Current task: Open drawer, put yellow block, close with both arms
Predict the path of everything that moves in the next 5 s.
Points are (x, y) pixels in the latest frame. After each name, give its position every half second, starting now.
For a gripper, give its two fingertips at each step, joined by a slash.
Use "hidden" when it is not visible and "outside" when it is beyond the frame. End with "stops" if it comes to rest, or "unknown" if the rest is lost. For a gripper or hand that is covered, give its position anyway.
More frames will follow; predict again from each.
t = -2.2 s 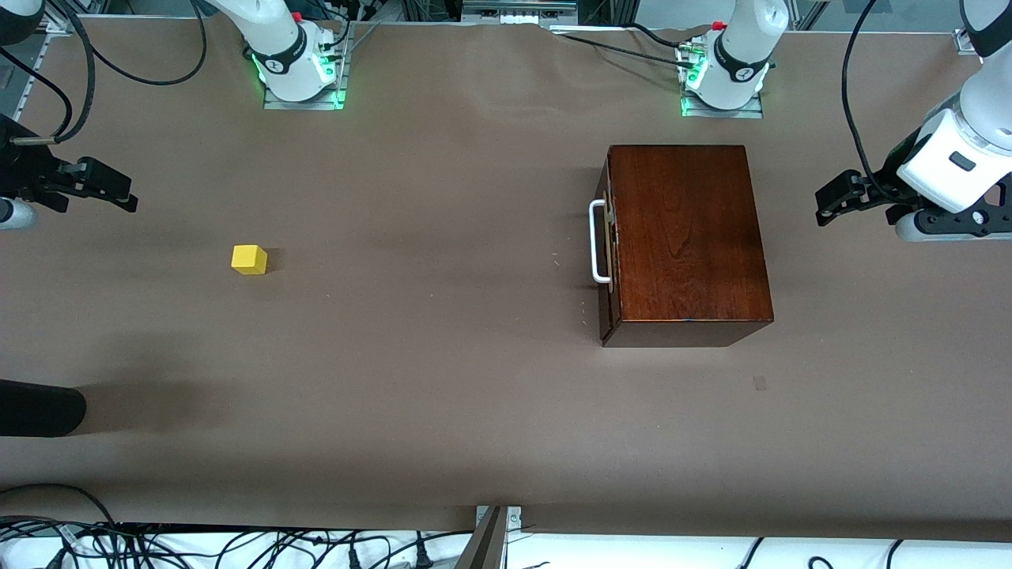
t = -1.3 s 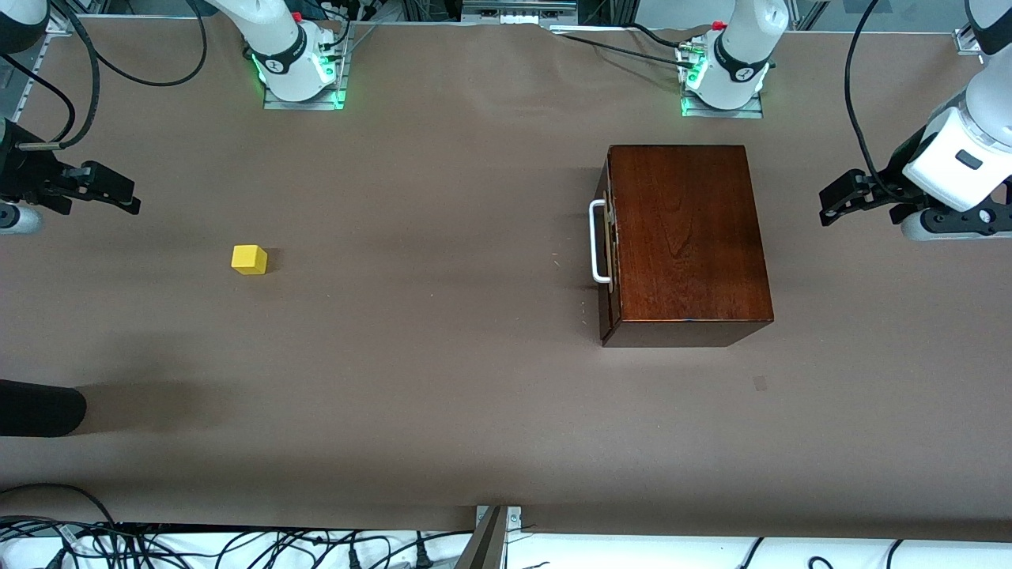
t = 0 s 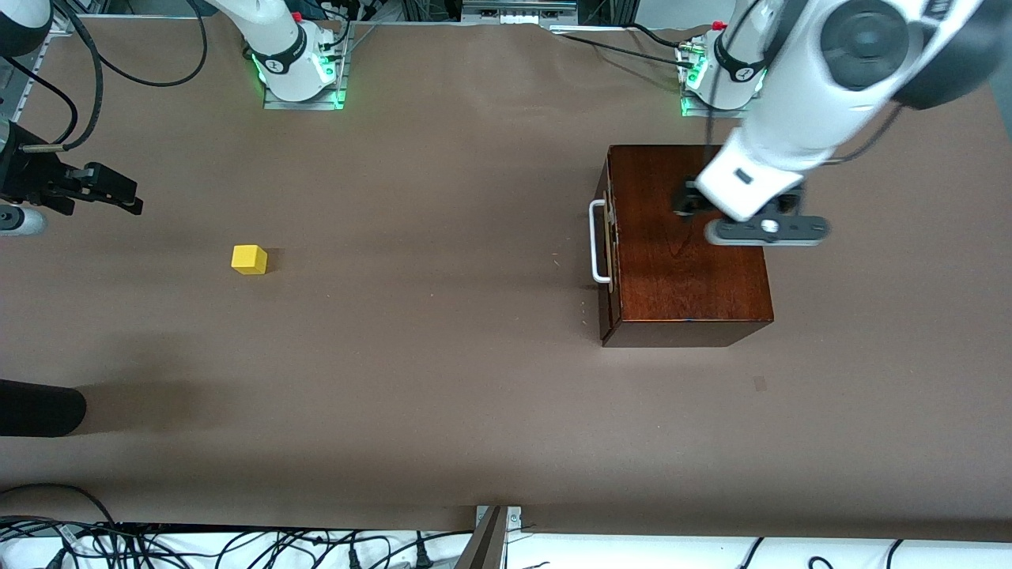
wooden drawer with white handle: (664, 242) (664, 242) (664, 242) (664, 242) (664, 242) (663, 242) (653, 242) (643, 242) (634, 242) (624, 242) (611, 242)
robot's left gripper: (686, 216)/(747, 217) (598, 209)/(653, 206) (557, 215)/(606, 209) (544, 231)/(589, 227) (550, 244)/(594, 244) (556, 256)/(599, 257) (550, 253)/(594, 253) (525, 246)/(569, 242) (519, 248)/(562, 241) (508, 252)/(551, 241) (498, 252)/(541, 241)
robot's right gripper: (75, 209)/(137, 209) (77, 210)/(140, 211) (78, 211)/(141, 211) (80, 212)/(142, 212) (80, 212)/(142, 212) (80, 213)/(142, 213) (82, 214)/(143, 214) (82, 214)/(144, 214) (93, 224)/(153, 223) (128, 241)/(183, 241) (174, 254)/(222, 254)

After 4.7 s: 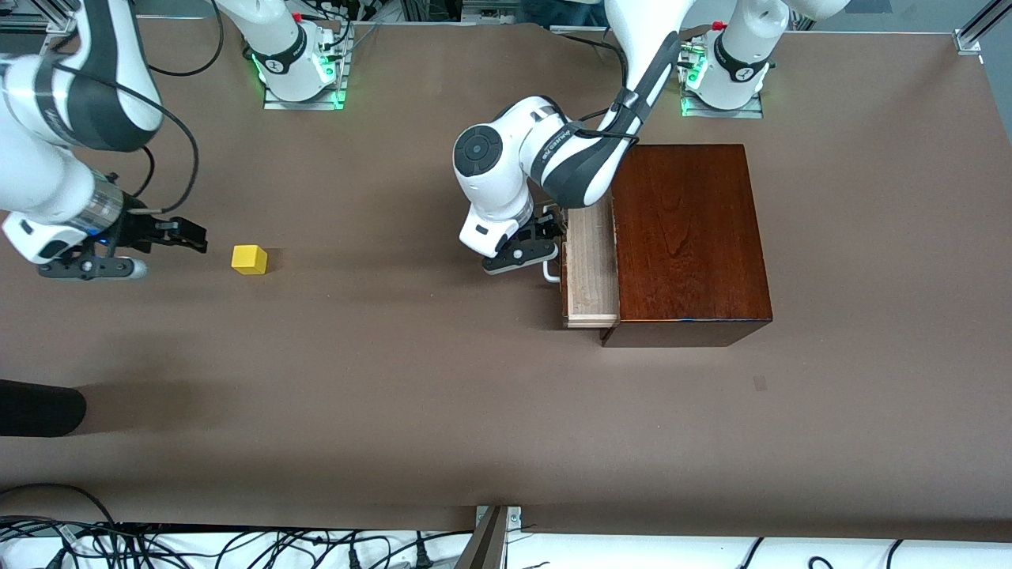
yellow block: (248, 259) (248, 259) (248, 259) (248, 259) (248, 259) (248, 259) (247, 259) (239, 259) (228, 258) (256, 250) (323, 228)
wooden drawer with white handle: (618, 242) (605, 242) (593, 242) (583, 242) stops
robot's left gripper: (503, 252)/(545, 241) (491, 252)/(534, 241) (482, 252)/(524, 240) (464, 244)/(508, 234) (479, 225)/(526, 213) (556, 246)/(610, 231) (630, 246)/(688, 235) (744, 236)/(805, 232) (816, 233)/(881, 231) (844, 216)/(909, 214) (838, 217)/(902, 214)
robot's right gripper: (151, 248)/(202, 248) (184, 256)/(230, 257) (205, 264)/(249, 263) (215, 265)/(257, 264) (224, 265)/(265, 264) (227, 263)/(267, 262) (238, 264)/(261, 263) (227, 264)/(252, 262) (208, 263)/(237, 258) (235, 255)/(266, 245) (307, 232)/(338, 220)

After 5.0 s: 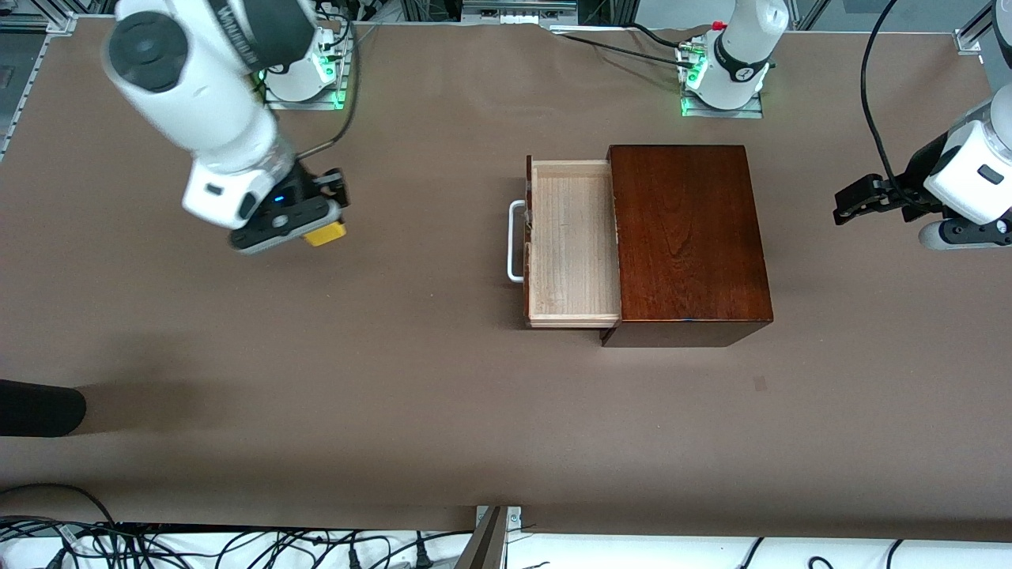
yellow block: (323, 228) (417, 205) (514, 190) (545, 212) (562, 226) stops
robot's right gripper: (307, 232)/(338, 220) (400, 211)/(429, 195) (496, 197)/(520, 178) (544, 225)/(559, 201) (559, 240)/(568, 215) (562, 241)/(566, 217) (562, 242)/(564, 219) (561, 246)/(563, 224) stops

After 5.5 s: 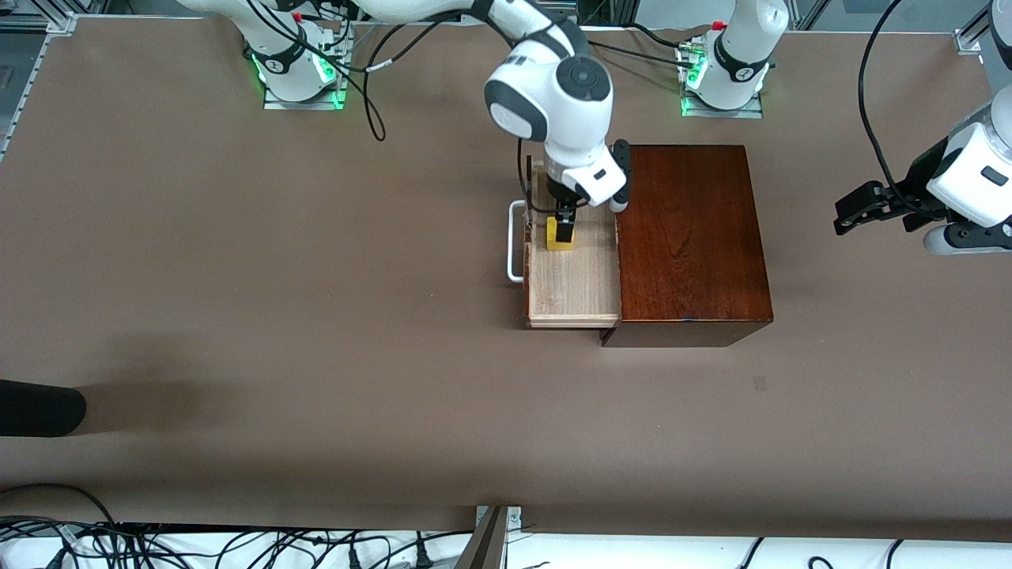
robot's left gripper: (838, 227)/(902, 224) (839, 230)/(904, 227) (838, 231)/(902, 228) (832, 237)/(896, 235) (810, 237)/(874, 237) (753, 226)/(817, 229) (687, 210)/(749, 208) (572, 185)/(627, 169) (482, 185)/(524, 158) (455, 206)/(483, 177) (477, 213)/(480, 209)
robot's right gripper: (562, 239)/(565, 200) (530, 228)/(540, 184) (442, 266)/(469, 218) (349, 296)/(387, 251) (276, 301)/(328, 262) (207, 287)/(268, 259) (146, 263)/(208, 254) (85, 224)/(148, 224) (69, 218)/(130, 221) (69, 222)/(130, 226) (76, 226)/(135, 230)

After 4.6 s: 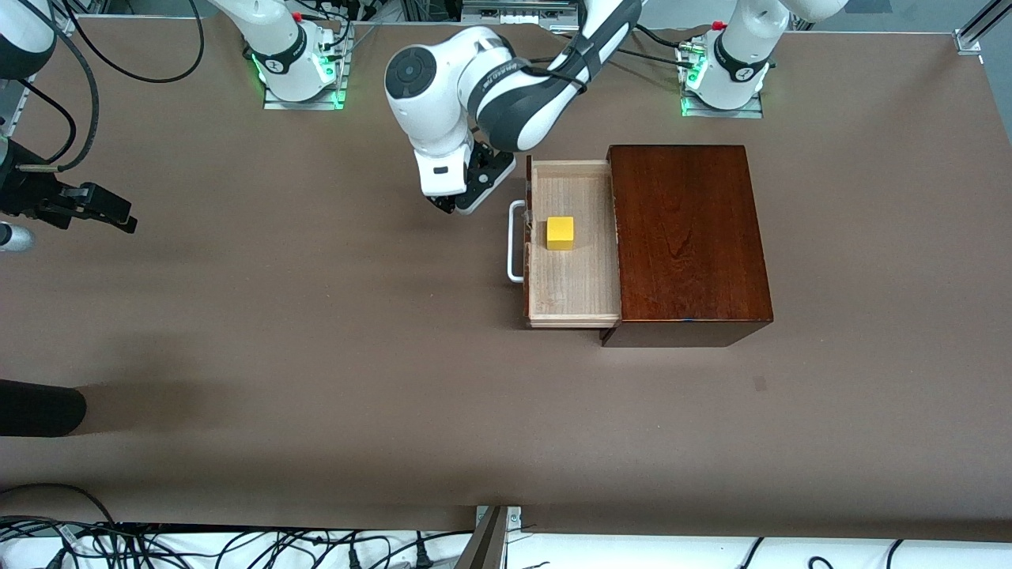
yellow block: (560, 232) (560, 232) (561, 233) (562, 233) (563, 234) (566, 236) (569, 236) (601, 232) (625, 234) hidden hidden
wooden drawer with white handle: (582, 242) (582, 242) (583, 242) (584, 243) (585, 244) (588, 245) (591, 245) (623, 243) (650, 243) (664, 242) (664, 242)
robot's left gripper: (459, 207)/(480, 186) (485, 219)/(486, 219) (496, 236)/(496, 236) (501, 242)/(501, 241) (505, 249)/(505, 249) (508, 253)/(509, 252) (511, 254)/(511, 253) (541, 250)/(541, 250) (568, 260)/(569, 260) (588, 271)/(588, 271) (560, 258)/(565, 251)

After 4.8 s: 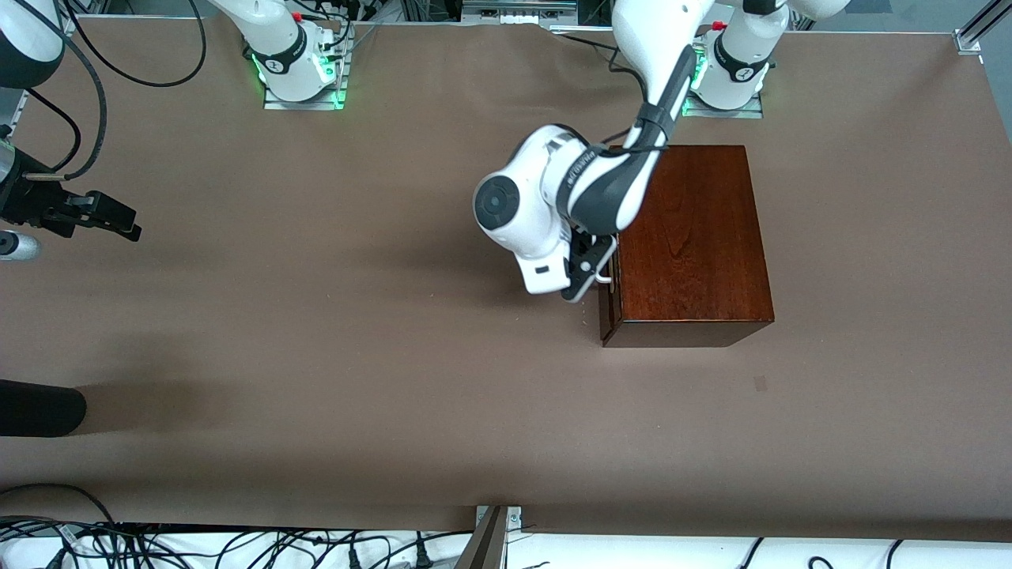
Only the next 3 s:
robot's left gripper: (578, 265)/(579, 265) (545, 259)/(566, 238) (574, 254)/(622, 225) (677, 235)/(737, 216) (788, 225)/(852, 215) (847, 229)/(908, 228) (849, 224)/(911, 224)

